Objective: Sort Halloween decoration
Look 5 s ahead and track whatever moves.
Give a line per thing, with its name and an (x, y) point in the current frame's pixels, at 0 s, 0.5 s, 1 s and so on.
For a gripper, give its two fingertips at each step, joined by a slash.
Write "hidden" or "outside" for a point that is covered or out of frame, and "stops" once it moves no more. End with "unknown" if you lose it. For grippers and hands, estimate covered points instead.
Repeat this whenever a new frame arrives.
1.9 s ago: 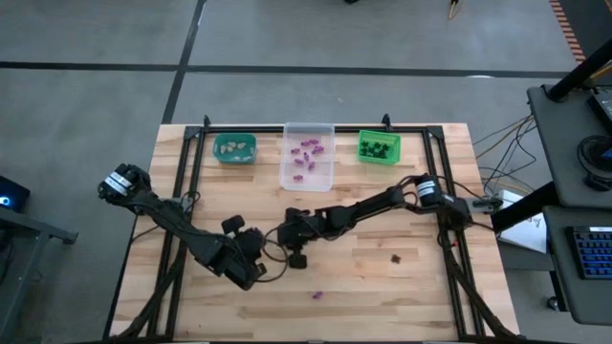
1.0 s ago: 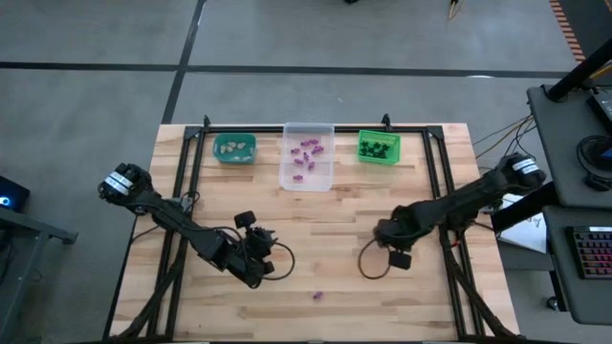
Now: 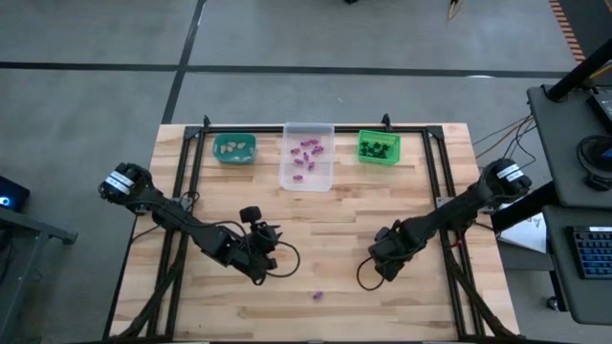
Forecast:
black toy spider: hidden hidden hidden hidden hidden (400, 255) hidden hidden hidden (377, 149) (377, 149)
robot's left gripper: (279, 226)/(281, 231) (284, 228)/(285, 233) (285, 227)/(287, 231) (289, 229)/(290, 234) (289, 229)/(291, 234) (290, 229)/(292, 234) (290, 229)/(292, 234) (293, 230)/(294, 235) (272, 227)/(272, 232) (266, 229)/(266, 234) (269, 224)/(270, 229)
robot's right gripper: (396, 264)/(400, 260) (402, 256)/(405, 252) (405, 258)/(408, 254) (402, 257)/(408, 248) (378, 251)/(381, 246) (393, 246)/(393, 245) (401, 258)/(401, 258) (351, 244)/(351, 244) (319, 242)/(319, 242) (292, 219)/(292, 218) (284, 222)/(284, 222)

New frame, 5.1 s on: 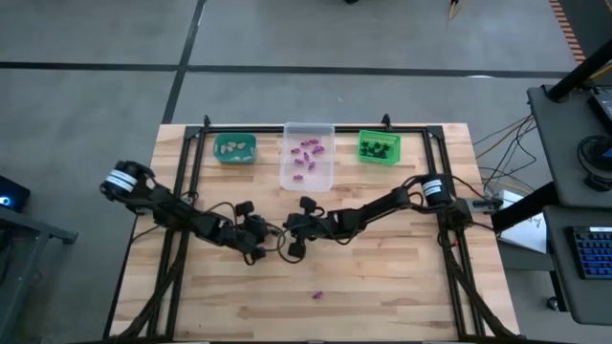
robot's right gripper: (283, 224)/(283, 224) (279, 233)/(280, 229) (279, 233)/(280, 226) (280, 234)/(283, 224) (281, 231)/(281, 225) (280, 231)/(280, 230) (279, 229)/(279, 229) (281, 227)/(281, 227) (284, 232)/(284, 231) (281, 235)/(281, 226) (279, 239)/(279, 226)

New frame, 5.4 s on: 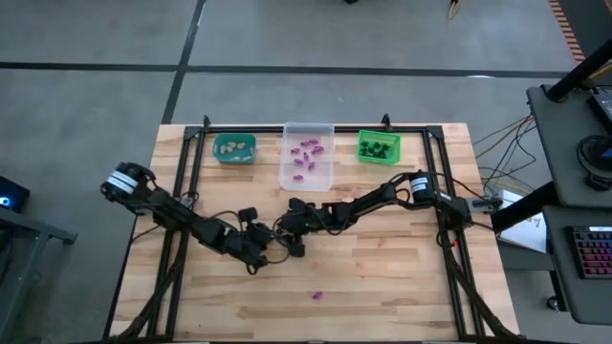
robot's left gripper: (272, 232)/(273, 237) (268, 228)/(269, 233) (268, 213)/(269, 218) (264, 200)/(266, 205) (271, 210)/(273, 215) (278, 209)/(280, 214) stops
robot's right gripper: (278, 236)/(279, 226) (278, 236)/(278, 226) (276, 235)/(276, 225) (276, 231)/(276, 221) (278, 235)/(278, 223) (278, 232)/(278, 224) (278, 230)/(278, 227) (279, 229)/(279, 226) (292, 225)/(292, 222) (327, 203)/(327, 200) (356, 161)/(357, 158)

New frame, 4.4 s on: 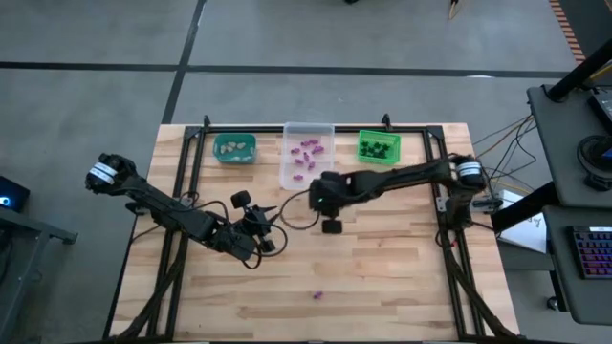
robot's left gripper: (276, 208)/(279, 212) (277, 208)/(280, 213) (278, 209)/(281, 214) (278, 209)/(281, 214) (280, 216)/(283, 220) (282, 217)/(285, 221) (282, 216)/(285, 220) (290, 224)/(292, 228) (297, 251)/(298, 256) (301, 258)/(302, 263) (301, 261)/(302, 266)
robot's right gripper: (318, 210)/(318, 208) (353, 170)/(353, 167) (366, 146)/(368, 144) (367, 147)/(370, 143) (367, 147)/(371, 143) (371, 147)/(372, 146) (370, 146)/(372, 144) (353, 184)/(354, 182) (342, 260)/(341, 257) (331, 284)/(330, 281) (324, 293)/(323, 290)

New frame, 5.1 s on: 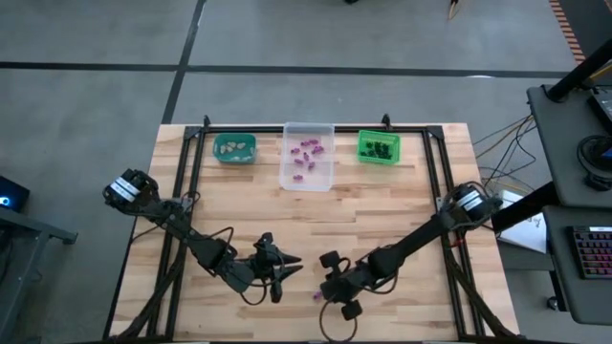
small purple decoration: (318, 295) hidden (312, 294) hidden hidden hidden hidden hidden (314, 145) stops
robot's left gripper: (301, 261)/(302, 266) (301, 262)/(302, 267) (301, 262)/(302, 267) (301, 262)/(302, 267) (300, 263)/(301, 269) (274, 244)/(275, 250) (256, 225)/(258, 231) (256, 224)/(258, 229) (258, 213)/(258, 214) (249, 195)/(249, 195) (244, 197)/(244, 197)
robot's right gripper: (323, 293)/(322, 290) (322, 289)/(321, 284) (320, 294)/(318, 284) (315, 300)/(313, 290) (313, 291)/(313, 291) (306, 224)/(306, 224) (317, 136)/(317, 135) (313, 137)/(318, 130) (307, 166)/(308, 159) (334, 177)/(334, 170) (360, 185)/(360, 178)

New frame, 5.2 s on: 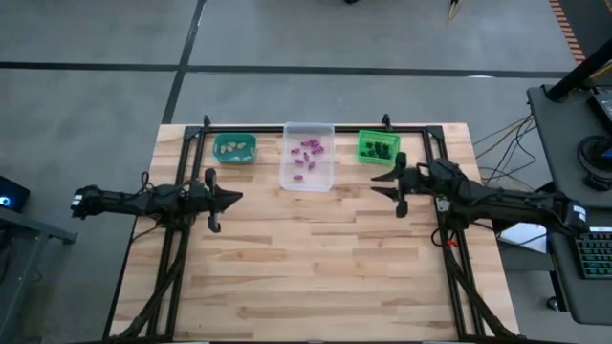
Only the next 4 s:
robot's right gripper: (369, 187)/(369, 180) (381, 189)/(381, 184) (380, 189)/(381, 185) (384, 194)/(385, 189) stops

